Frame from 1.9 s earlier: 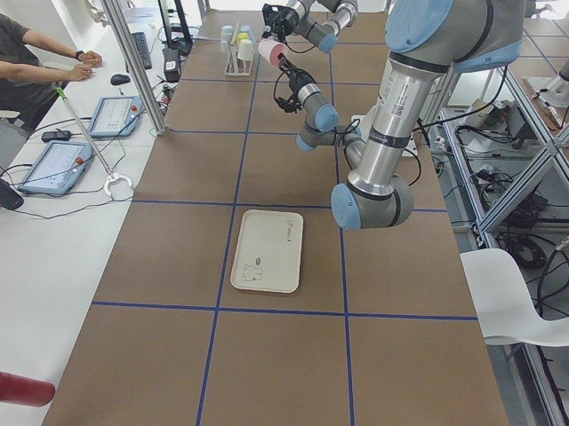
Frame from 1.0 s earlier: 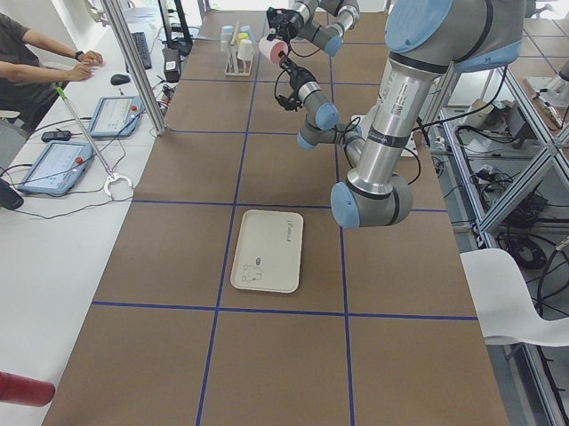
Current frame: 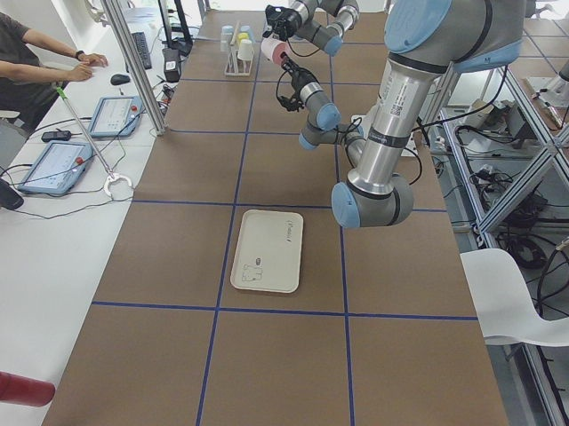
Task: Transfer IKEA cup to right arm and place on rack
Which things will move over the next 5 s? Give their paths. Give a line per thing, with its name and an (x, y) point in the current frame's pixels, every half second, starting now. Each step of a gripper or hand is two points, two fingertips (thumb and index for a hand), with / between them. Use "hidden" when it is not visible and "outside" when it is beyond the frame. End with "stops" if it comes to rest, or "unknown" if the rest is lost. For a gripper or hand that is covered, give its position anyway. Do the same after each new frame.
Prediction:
pink cup: (275, 50) (275, 49) (276, 49) (275, 48) (260, 39) (246, 29) (235, 25) (227, 15) (222, 11) (220, 15) (219, 18)
hand on the left: (88, 64)/(93, 69) (88, 65)/(93, 70) (88, 66)/(93, 71) (87, 66)/(92, 72) (82, 65)/(87, 69) (76, 63)/(81, 67) (71, 73)/(75, 75) (69, 76)/(73, 79) stops
hand on the right: (96, 64)/(106, 65) (94, 64)/(104, 65) (93, 64)/(101, 65) (91, 64)/(99, 65) (84, 63)/(92, 64) (78, 62)/(86, 63) (72, 73)/(77, 75) (71, 76)/(75, 78) stops
robot's left gripper: (283, 54)/(283, 54) (284, 54)/(283, 53) (283, 53)/(282, 52) (286, 55)/(279, 50) (290, 60)/(278, 49) (291, 65)/(279, 53) (291, 82)/(281, 67) (291, 106)/(284, 87) (290, 117)/(285, 94) (287, 123)/(281, 98) (287, 123)/(281, 98)
robot's right gripper: (264, 38)/(269, 60) (262, 40)/(267, 60) (263, 42)/(267, 61) (263, 44)/(266, 59) (256, 37)/(259, 53) (234, 22)/(237, 38) (224, 18)/(227, 27) (216, 14)/(220, 14) (213, 9)/(218, 4) (214, 19)/(218, 12) (212, 26)/(216, 19)

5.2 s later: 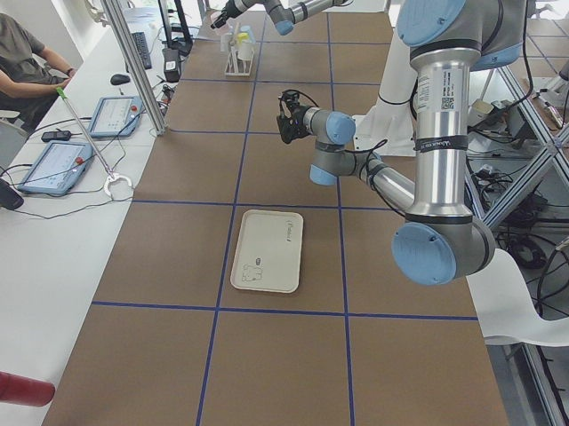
pink cup: (218, 20) (221, 28) (224, 35) (224, 41) (224, 49) stops
robot's left gripper: (287, 124)/(281, 99) (287, 126)/(281, 101) (287, 126)/(281, 102) (287, 126)/(281, 102) (287, 126)/(281, 101) (287, 127)/(281, 102) (280, 141)/(277, 114) (272, 177)/(274, 149) (266, 220)/(274, 195) (258, 257)/(270, 234) (251, 274)/(264, 250)
robot's right gripper: (211, 29)/(215, 21) (212, 35)/(216, 27) (217, 39)/(220, 31) (218, 42)/(221, 34) (218, 43)/(222, 33) (215, 38)/(219, 27) (217, 9)/outside outside outside outside (272, 3)/outside

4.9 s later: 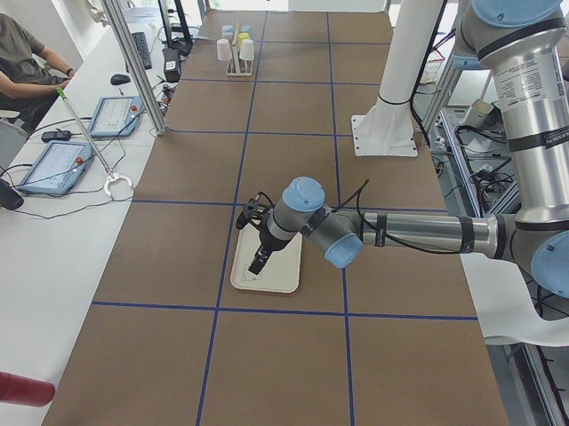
robot's left gripper: (252, 272)/(264, 248) (250, 279)/(262, 254) (248, 283)/(259, 258) (251, 288)/(265, 264) (247, 305)/(263, 279) (255, 308)/(267, 278) (253, 303)/(266, 273) stops
robot's right gripper: (270, 2)/outside (279, 7)/outside (280, 8)/(278, 0) (277, 8)/outside (276, 8)/(276, 1) (276, 9)/(275, 2) (277, 9)/(276, 3) (277, 9)/(277, 2) (277, 6)/outside (279, 6)/(281, 0) (281, 7)/(283, 1)

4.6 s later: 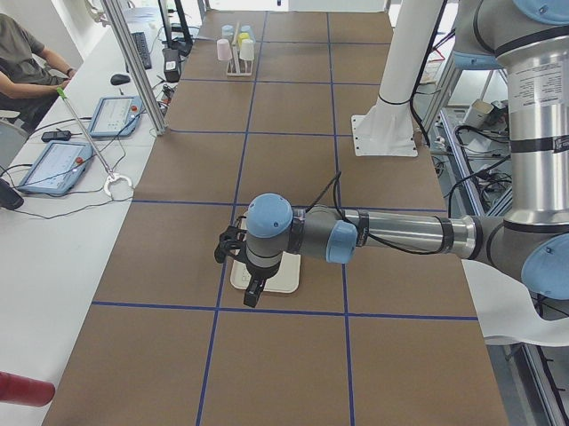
robot's left gripper: (254, 301)/(267, 271) (254, 301)/(267, 272) (255, 301)/(267, 271) (255, 299)/(262, 268) (256, 300)/(262, 268) (256, 300)/(262, 269) (258, 302)/(263, 270) (259, 303)/(264, 271) (262, 304)/(266, 272) (266, 303)/(268, 271) (267, 304)/(269, 272)

